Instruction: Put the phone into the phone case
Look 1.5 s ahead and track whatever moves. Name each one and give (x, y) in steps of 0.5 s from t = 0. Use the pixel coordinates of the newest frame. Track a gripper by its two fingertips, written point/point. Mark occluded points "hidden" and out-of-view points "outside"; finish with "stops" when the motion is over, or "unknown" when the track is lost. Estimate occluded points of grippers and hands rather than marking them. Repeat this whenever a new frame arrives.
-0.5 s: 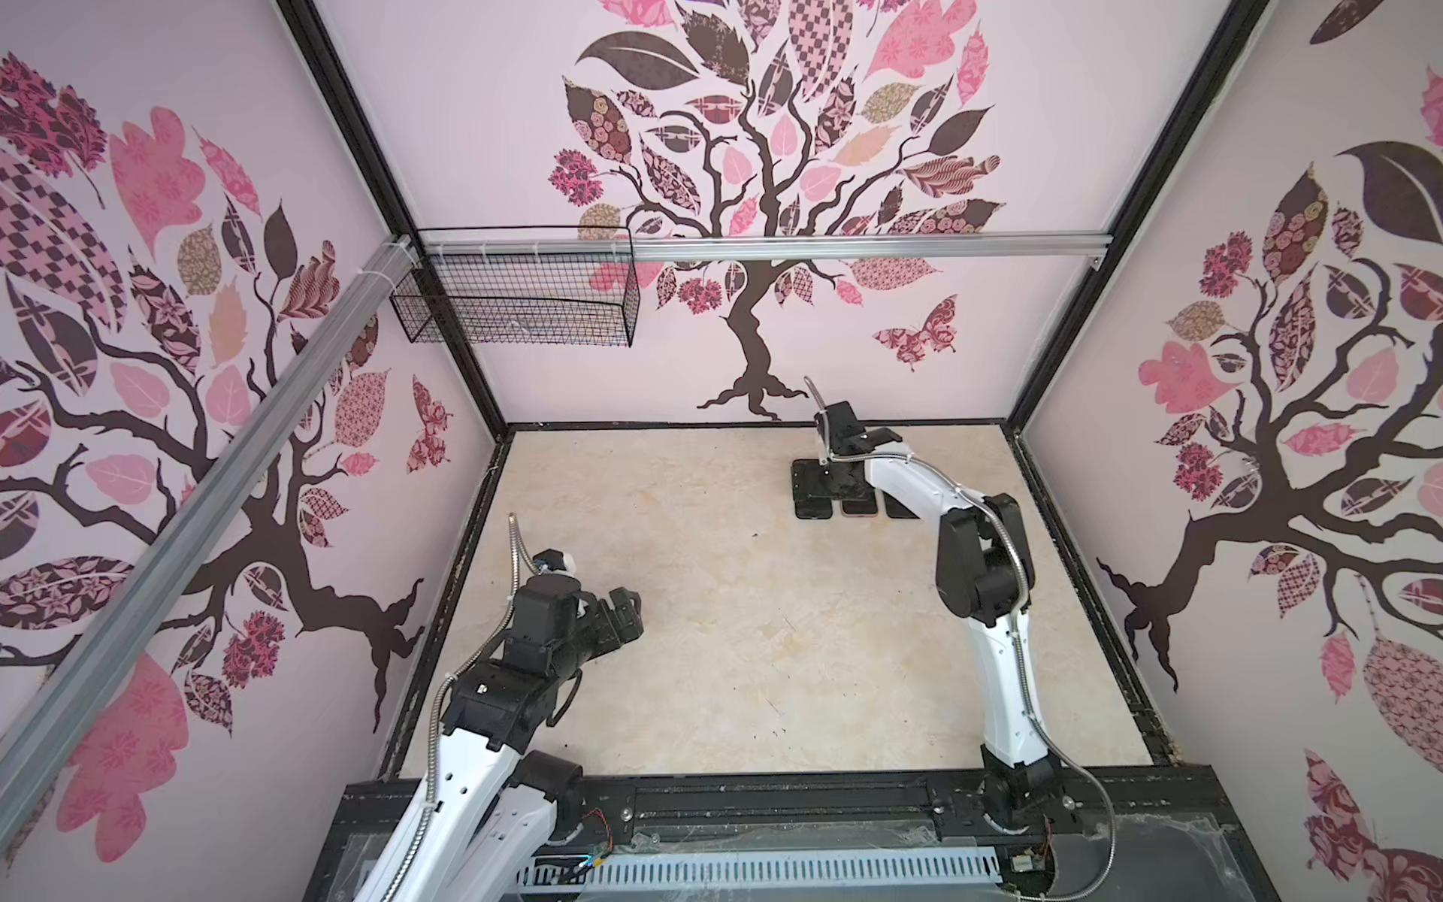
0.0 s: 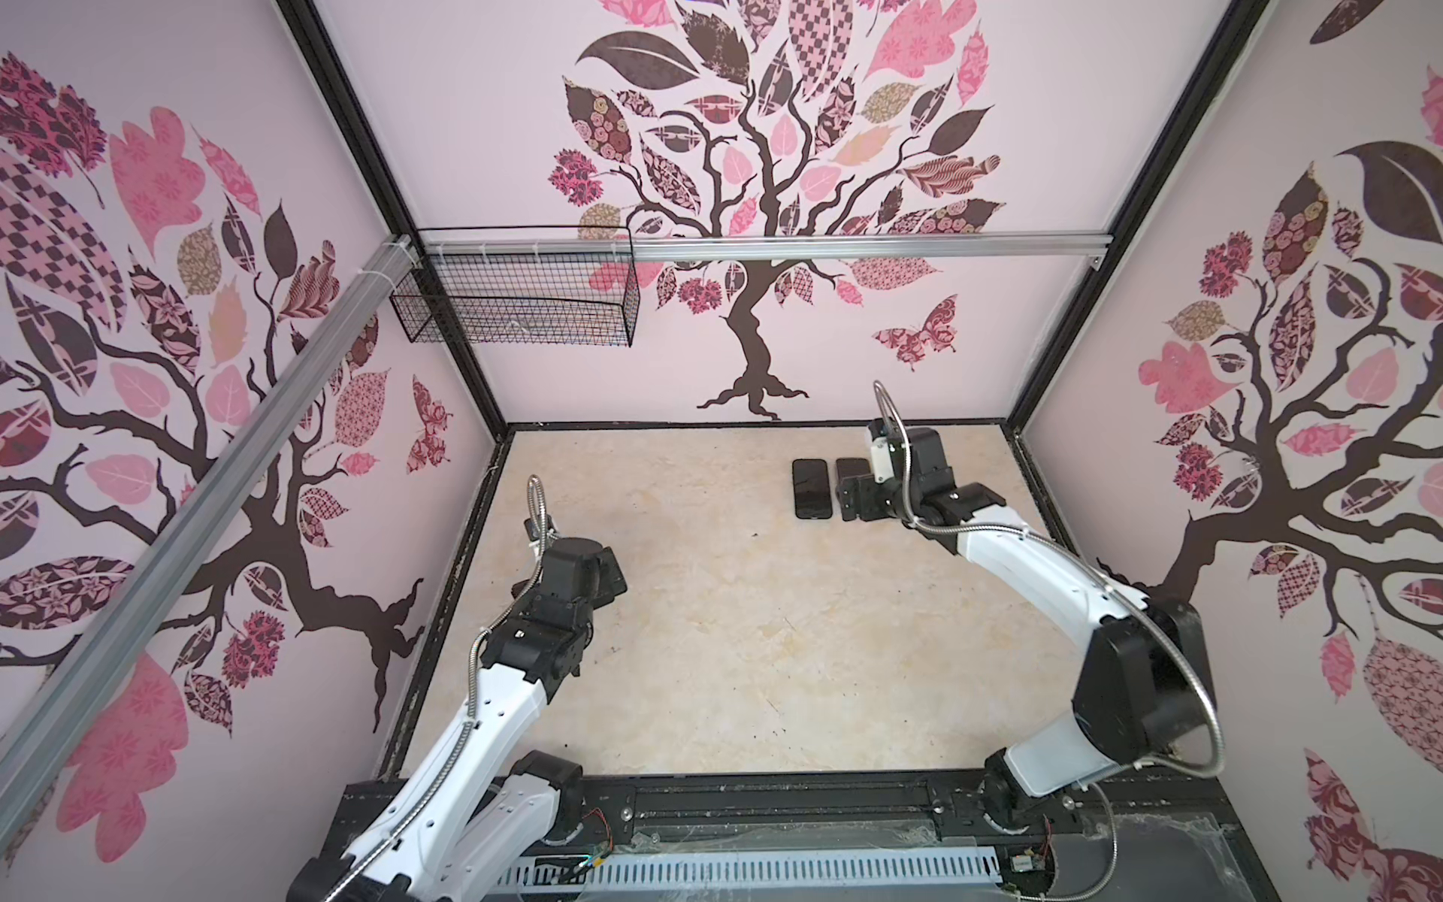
left gripper: (575, 555)/(618, 573) (521, 544)/(601, 525) (524, 548)/(597, 534) (534, 542)/(604, 532)
right gripper: (845, 489)/(884, 480) (895, 525)/(954, 518) (925, 538)/(993, 539) (920, 537)/(990, 541)

